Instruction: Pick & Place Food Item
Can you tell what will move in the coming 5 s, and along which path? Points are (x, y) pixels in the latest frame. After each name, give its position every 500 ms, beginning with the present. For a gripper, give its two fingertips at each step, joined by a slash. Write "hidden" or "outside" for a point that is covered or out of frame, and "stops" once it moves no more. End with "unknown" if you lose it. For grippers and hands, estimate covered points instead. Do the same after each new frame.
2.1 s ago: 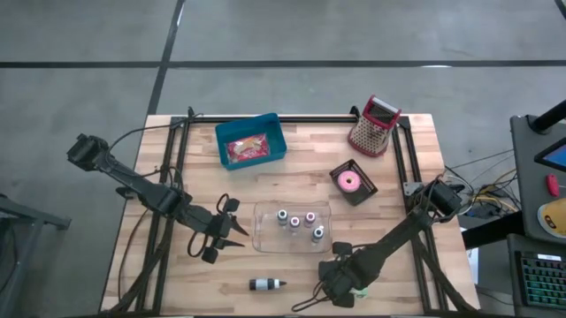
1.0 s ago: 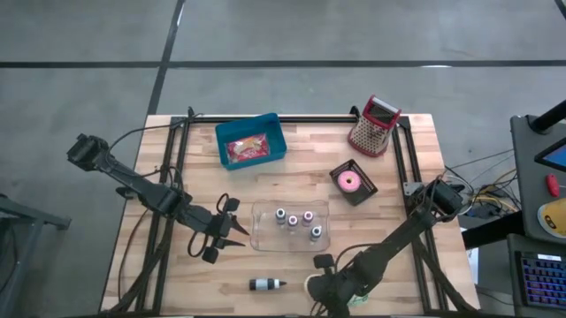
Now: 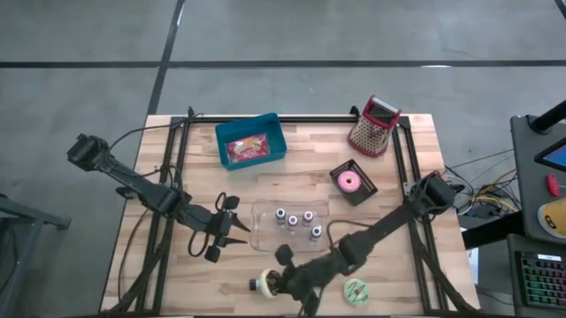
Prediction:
chocolate-striped white donut: (270, 283) (263, 240) (292, 200) (320, 196) (336, 198) (350, 198) (355, 190) (359, 185) (363, 182) (361, 175) (360, 175)
robot's right gripper: (271, 291)/(270, 291) (261, 247)/(261, 247) (288, 207)/(288, 207) (315, 204)/(315, 203) (335, 214)/(335, 214) (347, 206)/(347, 206) (353, 198)/(353, 197) (356, 193)/(356, 193) (359, 188)/(358, 188) (356, 180)/(356, 180) (355, 181)/(355, 181)

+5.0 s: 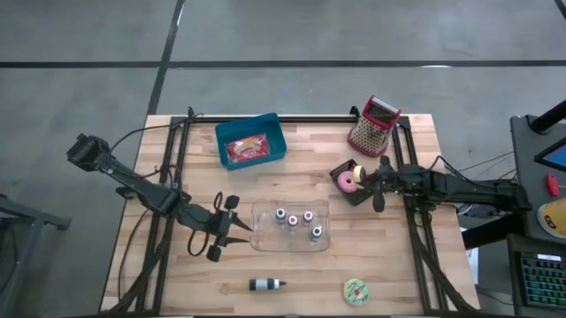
robot's right gripper: (355, 181)/(355, 181) (354, 184)/(354, 184) (354, 187)/(354, 187) (353, 188)/(353, 186) (351, 190)/(354, 182) (349, 187)/(353, 177) (345, 189)/(350, 179) (348, 192)/(353, 181) (351, 187)/(357, 176) (351, 186)/(356, 175) (352, 180)/(358, 170)

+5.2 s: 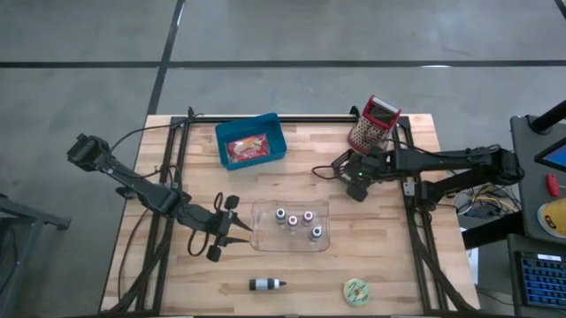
robot's right gripper: (351, 179)/(357, 169) (353, 194)/(358, 183) (353, 221)/(356, 209) (347, 247)/(349, 233) (348, 272)/(349, 257) (356, 283)/(359, 268) (359, 289)/(362, 275) (362, 293)/(366, 279) (360, 290)/(364, 276) (358, 294)/(361, 280) (355, 293)/(356, 285)

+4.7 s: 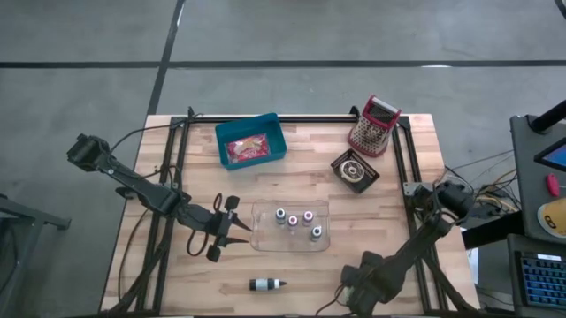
green frosted donut: (354, 294) hidden hidden (312, 300) (306, 298) (322, 252) (338, 207) (343, 177) (344, 164) (348, 162) (351, 164)
robot's right gripper: (359, 293)/(362, 279) (354, 290)/(354, 290) (332, 286)/(332, 286) (305, 295)/(305, 295) (297, 296)/(297, 296) (312, 257)/(312, 257) (333, 201)/(333, 201) (343, 171)/(343, 171) (346, 159)/(346, 159) (351, 158)/(351, 158) (354, 162)/(354, 162)

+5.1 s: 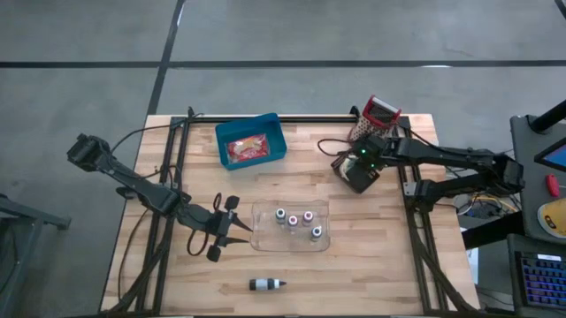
robot's left gripper: (252, 232)/(249, 242) (252, 232)/(249, 242) (252, 232)/(249, 242) (252, 232)/(249, 242) (252, 232)/(248, 242) (252, 232)/(248, 242) (252, 232)/(248, 242) (252, 232)/(248, 242) (244, 242)/(239, 253) (236, 259)/(232, 268) (242, 270)/(236, 283)
robot's right gripper: (355, 164)/(355, 164) (349, 168)/(349, 168) (342, 164)/(343, 162) (345, 168)/(349, 162) (344, 169)/(350, 160) (344, 166)/(351, 157) (345, 161)/(352, 152) (337, 162)/(343, 152) (326, 184)/(331, 170) (329, 212)/(333, 197) (335, 232)/(338, 216)

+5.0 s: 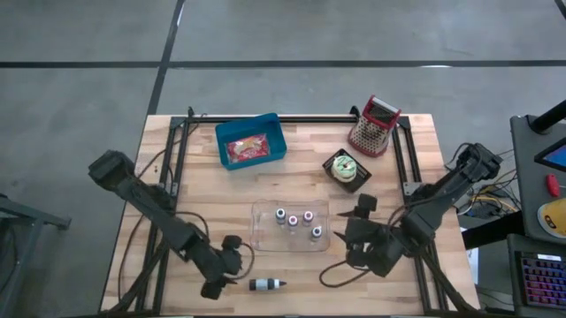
black squeeze bottle with white label: (266, 284) (266, 284) (266, 284) (267, 285) (269, 287) (269, 284) (270, 281) (272, 280) (274, 276) (270, 241) (272, 223)
robot's left gripper: (242, 270)/(236, 283) (248, 278)/(244, 293) (255, 281)/(252, 296) (257, 278)/(254, 292) (259, 281)/(256, 295) (262, 277)/(262, 291) (263, 278)/(263, 284) (270, 272)/(270, 279) (274, 275)/(273, 282) (273, 239)/(271, 246) (273, 222)/(273, 228)
robot's right gripper: (335, 232)/(338, 216) (333, 245)/(335, 230) (336, 250)/(339, 235) (336, 250)/(339, 235) (336, 250)/(339, 235) (336, 250)/(339, 235) (336, 250)/(339, 235) (333, 251)/(336, 236) (326, 257)/(328, 242) (311, 266)/(312, 249) (296, 227)/(296, 210)

